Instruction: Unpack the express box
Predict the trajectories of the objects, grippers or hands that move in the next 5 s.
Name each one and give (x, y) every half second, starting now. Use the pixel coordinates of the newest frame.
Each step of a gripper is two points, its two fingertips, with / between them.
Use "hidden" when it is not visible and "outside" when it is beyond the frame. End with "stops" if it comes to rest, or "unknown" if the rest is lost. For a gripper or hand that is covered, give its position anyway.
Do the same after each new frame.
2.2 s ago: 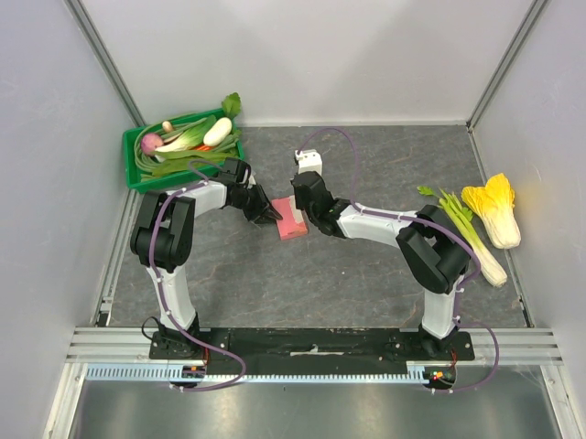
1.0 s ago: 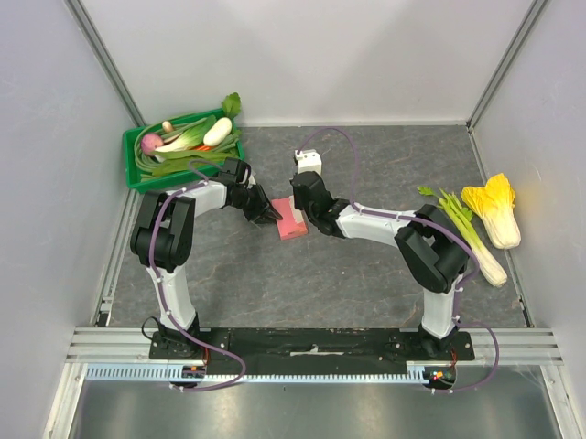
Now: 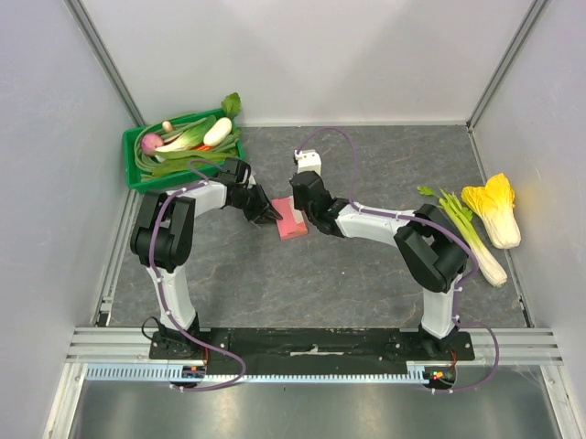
robot's left gripper: (278, 222)/(281, 219) (278, 222)/(281, 219) (279, 222)/(282, 220) (281, 223)/(282, 221) (281, 223)/(283, 221) (281, 223)/(283, 220) (282, 223)/(283, 220) (282, 223)/(283, 221) (279, 226)/(284, 220) (279, 226)/(291, 212) (277, 221)/(288, 211)
robot's right gripper: (299, 191)/(301, 191) (299, 195)/(301, 194) (301, 199)/(303, 199) (305, 204)/(307, 204) (307, 209)/(308, 209) (309, 216)/(311, 216) (310, 218)/(312, 217) (310, 217)/(312, 217) (308, 204)/(310, 204) (307, 193)/(309, 193) (302, 190)/(303, 189)

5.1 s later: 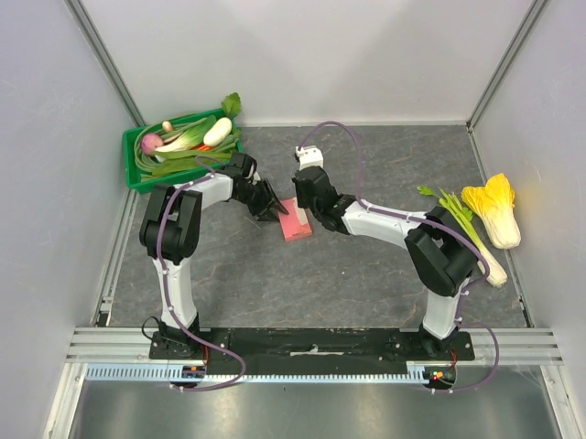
pink taped box: (294, 219) (294, 219) (294, 219) (294, 219) (294, 219) (294, 218) (295, 218) (299, 216) (303, 214) (307, 213) (310, 212)
robot's left gripper: (278, 220)/(286, 214) (279, 219)/(285, 215) (280, 219)/(285, 215) (280, 219)/(285, 215) (280, 219)/(285, 215) (281, 219)/(286, 215) (277, 221)/(289, 210) (279, 219)/(286, 213) (287, 204)/(294, 199) (285, 196)/(294, 191) (295, 226)/(302, 226)
robot's right gripper: (301, 189)/(303, 189) (303, 190)/(305, 190) (302, 190)/(304, 189) (300, 189)/(302, 188) (300, 192)/(302, 191) (307, 206)/(308, 205) (307, 192)/(309, 192) (314, 198)/(316, 198) (309, 208)/(311, 208) (318, 196)/(320, 195) (313, 170)/(315, 169)

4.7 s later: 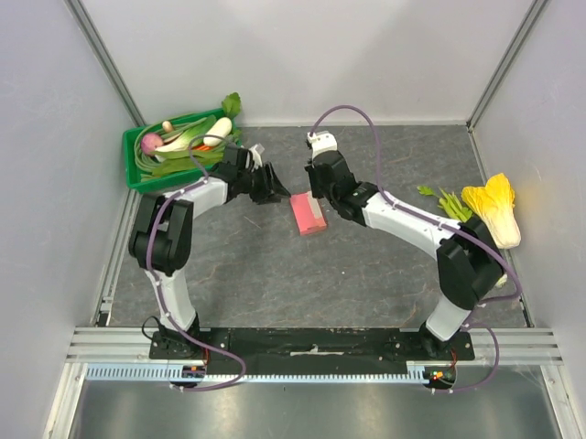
yellow utility knife: hidden hidden hidden hidden hidden (320, 156) (315, 158) (312, 159) (315, 157) (311, 164) (307, 169)
robot's left gripper: (282, 200)/(290, 196) (307, 238)/(312, 239) (304, 239)/(310, 240) (292, 227)/(298, 227) (285, 213)/(291, 212) (282, 183)/(298, 181) (302, 174)/(306, 178) (300, 178)/(305, 182) (294, 177)/(304, 181) (303, 179)/(304, 183) (300, 188)/(300, 188)
robot's right gripper: (315, 179)/(317, 179) (314, 173)/(316, 173) (310, 179)/(311, 178) (325, 183)/(327, 182) (340, 190)/(342, 190) (331, 164)/(333, 163) (306, 156)/(308, 155) (306, 157)/(307, 157) (312, 153)/(313, 152) (304, 166)/(305, 165) (299, 176)/(303, 171)

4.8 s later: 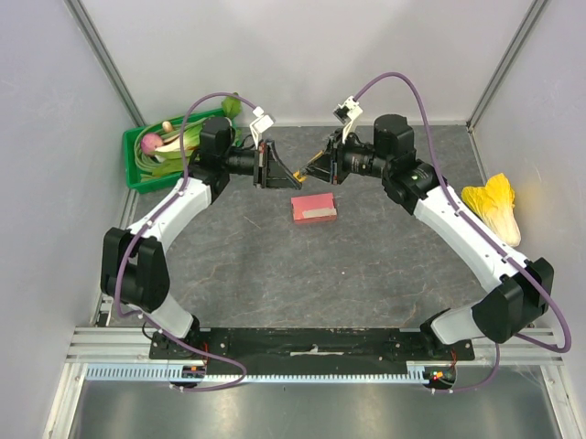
pink taped box: (314, 208) (314, 208) (314, 208) (314, 208) (314, 208) (314, 209) (317, 210) (318, 211) (313, 212) (306, 212) (299, 210)
yellow utility knife: (309, 167) (306, 171) (305, 173) (317, 197) (323, 215) (330, 211) (338, 203) (340, 201) (336, 199) (332, 197) (325, 195)
robot's left gripper: (301, 186)/(301, 186) (298, 192)/(298, 192) (297, 195)/(296, 196) (276, 169)/(290, 172) (293, 185)/(308, 184) (297, 200)/(309, 199) (300, 221)/(308, 220) (296, 215)/(308, 212) (303, 207)/(306, 206) (295, 208)/(297, 207) (289, 208)/(290, 207)
robot's right gripper: (302, 170)/(302, 169) (298, 180)/(301, 174) (299, 179)/(299, 179) (316, 192)/(316, 192) (323, 213)/(323, 213) (329, 209)/(330, 209) (338, 202)/(339, 202) (340, 199)/(341, 199) (335, 197)/(336, 197) (330, 197)/(331, 197) (325, 189)/(326, 189)

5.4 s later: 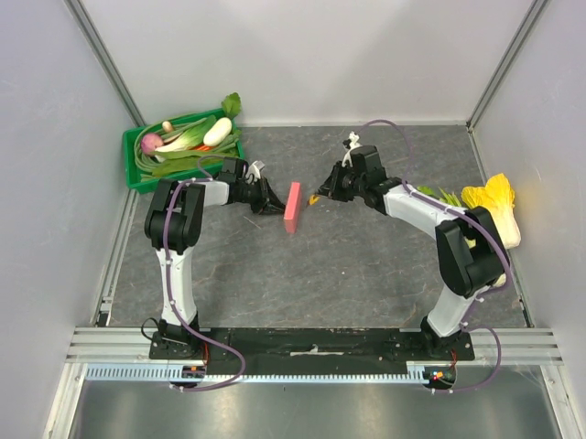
yellow utility knife: (319, 194) (318, 193) (304, 189) (294, 185) (293, 184) (292, 200) (293, 216) (298, 220) (304, 215) (311, 211) (313, 210)
robot's left gripper: (286, 211)/(287, 211) (284, 212)/(286, 210) (285, 228)/(287, 226) (287, 226)/(291, 222) (274, 221)/(280, 218) (249, 208)/(259, 203) (276, 168)/(287, 164) (284, 189)/(294, 186) (282, 201)/(292, 199) (280, 203)/(293, 204) (285, 211)/(297, 217)
robot's right gripper: (318, 194)/(319, 194) (316, 193)/(317, 193) (303, 187)/(304, 187) (292, 189)/(293, 189) (291, 185)/(292, 185) (300, 172)/(300, 172) (295, 226)/(296, 225) (296, 216)/(296, 216) (304, 212)/(305, 212) (310, 207)/(311, 207) (311, 206)/(311, 206)

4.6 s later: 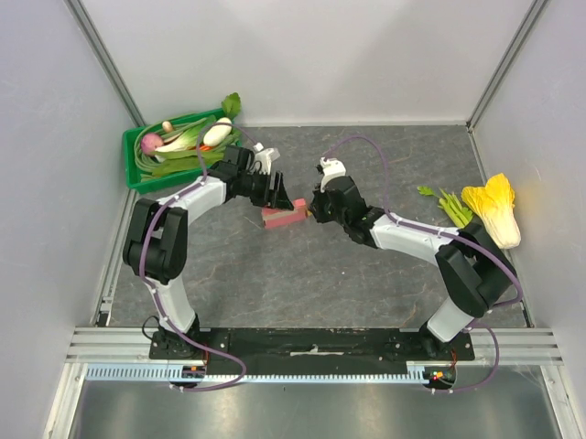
pink taped box: (285, 213) (287, 216) (289, 219) (289, 221) (294, 222) (294, 222) (294, 222) (296, 221) stops
yellow utility knife: (313, 209) (313, 210) (319, 209) (331, 192) (330, 195) (328, 197) (327, 198) (328, 201) (329, 204) (331, 209) (331, 212)
robot's left gripper: (280, 206)/(293, 208) (285, 212)/(297, 219) (287, 216)/(293, 221) (287, 220)/(291, 225) (293, 220)/(296, 226) (293, 221)/(296, 227) (293, 221)/(296, 227) (293, 219)/(297, 225) (296, 217)/(299, 223) (295, 215)/(299, 222) (286, 211)/(300, 231)
robot's right gripper: (312, 206)/(313, 206) (311, 206)/(311, 206) (318, 204)/(319, 204) (331, 188)/(332, 188) (326, 193)/(327, 192) (323, 195)/(324, 194) (323, 197)/(323, 196) (323, 199)/(323, 198) (326, 200)/(327, 200) (329, 205)/(329, 204) (331, 210)/(331, 210)

